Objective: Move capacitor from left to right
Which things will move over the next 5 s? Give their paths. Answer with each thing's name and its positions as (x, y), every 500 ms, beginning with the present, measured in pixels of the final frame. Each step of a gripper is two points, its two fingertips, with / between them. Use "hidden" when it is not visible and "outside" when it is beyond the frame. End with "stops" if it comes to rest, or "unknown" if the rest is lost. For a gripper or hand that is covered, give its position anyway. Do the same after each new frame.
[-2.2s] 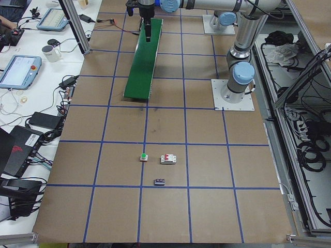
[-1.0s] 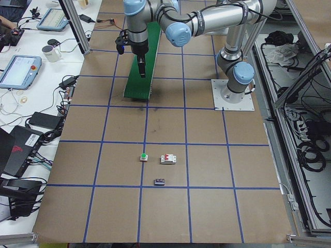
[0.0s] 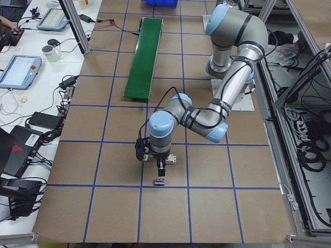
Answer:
dark cylindrical capacitor: (159, 182) (159, 182) (159, 182) (159, 182) (159, 182) (160, 182) (159, 178) (158, 164) (147, 128) (134, 89) (133, 81)
robot's left gripper: (161, 172)/(160, 155) (160, 186)/(160, 169) (156, 188)/(156, 171) (155, 188)/(156, 174) (156, 189)/(156, 173) (156, 188)/(156, 174) (157, 185)/(157, 178) (156, 175)/(156, 168) (141, 131)/(142, 125) (130, 85)/(130, 80) (130, 82)/(131, 78)

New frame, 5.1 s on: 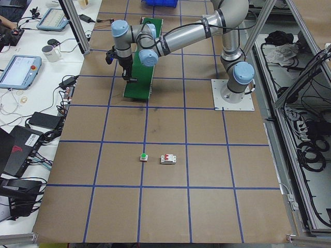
dark cylindrical capacitor: (132, 80) (135, 84) (137, 86) (138, 83) (139, 78) (140, 74) (141, 69) (142, 64) (143, 60) (144, 56) (145, 51)
robot's left gripper: (129, 83)/(130, 79) (131, 88)/(133, 84) (135, 90)/(136, 86) (133, 86)/(135, 78) (139, 71)/(140, 62) (145, 51)/(145, 41) (150, 43)/(150, 33) (147, 38)/(147, 28) stops
robot's right gripper: outside outside outside outside outside outside (153, 11)/(154, 3) (150, 17)/(150, 9) (150, 19)/(151, 13) stops

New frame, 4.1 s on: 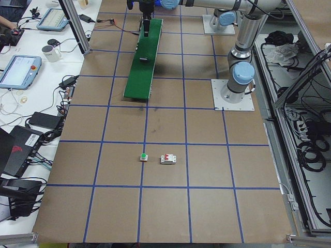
dark cylindrical capacitor: (143, 59) (144, 55) (145, 51) (146, 46) (147, 43) (148, 39) (149, 36) (150, 32) (150, 29) (151, 26) (151, 24)
robot's right gripper: (150, 19)/(151, 13) (150, 19)/(151, 12) (150, 20)/(151, 13) (150, 20)/(151, 13) (149, 22)/(150, 17) (149, 25)/(150, 21) (149, 25)/(150, 21) (149, 26)/(150, 22) (149, 27)/(150, 23) (150, 28)/(151, 24) (149, 23)/(150, 21)

